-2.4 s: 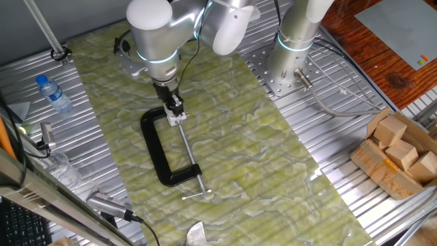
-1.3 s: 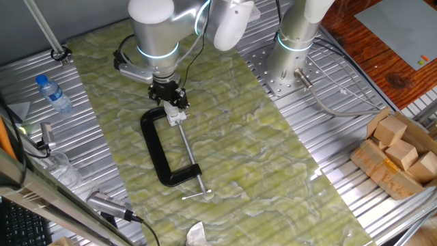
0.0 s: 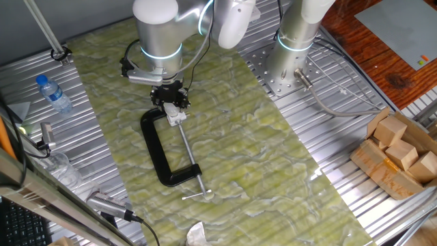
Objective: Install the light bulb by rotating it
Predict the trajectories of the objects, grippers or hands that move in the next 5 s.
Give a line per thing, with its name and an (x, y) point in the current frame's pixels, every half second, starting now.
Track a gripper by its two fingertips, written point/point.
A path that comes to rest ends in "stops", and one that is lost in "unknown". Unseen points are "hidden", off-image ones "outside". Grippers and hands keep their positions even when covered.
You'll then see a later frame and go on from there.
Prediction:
black two-finger gripper: (162, 109)/(182, 111) (163, 109)/(181, 110) (163, 110)/(180, 110) (164, 109)/(180, 111) (164, 107)/(180, 112) (165, 106)/(180, 113) (166, 105)/(178, 114) stops

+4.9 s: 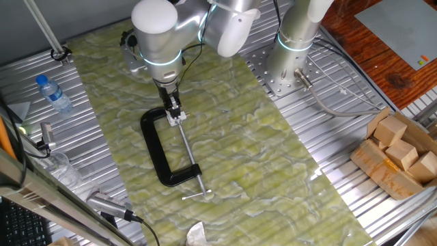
black two-finger gripper: (169, 103)/(176, 118) (168, 103)/(177, 118) (165, 104)/(180, 115) (163, 106)/(182, 112) (163, 108)/(182, 110) (163, 109)/(182, 111) (163, 109)/(181, 111) (163, 109)/(180, 111) stops

